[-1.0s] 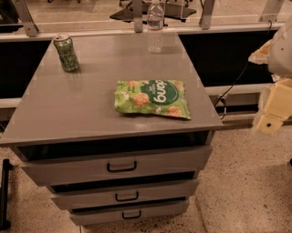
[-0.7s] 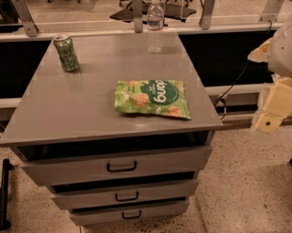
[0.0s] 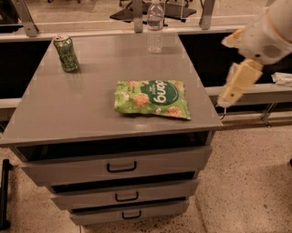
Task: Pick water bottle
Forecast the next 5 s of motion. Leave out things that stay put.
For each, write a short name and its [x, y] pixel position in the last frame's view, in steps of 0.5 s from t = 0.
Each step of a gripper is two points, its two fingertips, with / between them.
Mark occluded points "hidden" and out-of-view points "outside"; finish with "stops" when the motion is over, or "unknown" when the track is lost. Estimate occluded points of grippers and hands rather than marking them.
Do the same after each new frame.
robot gripper: [222, 108]/[219, 101] [199, 83]/[199, 74] [188, 70]/[191, 60] [177, 62]/[181, 51] [166, 53]/[172, 43] [155, 46]/[162, 36] [147, 41]/[154, 32] [140, 39]/[149, 29] [137, 39]/[146, 29] [140, 36]/[147, 28] [142, 33]/[148, 26]

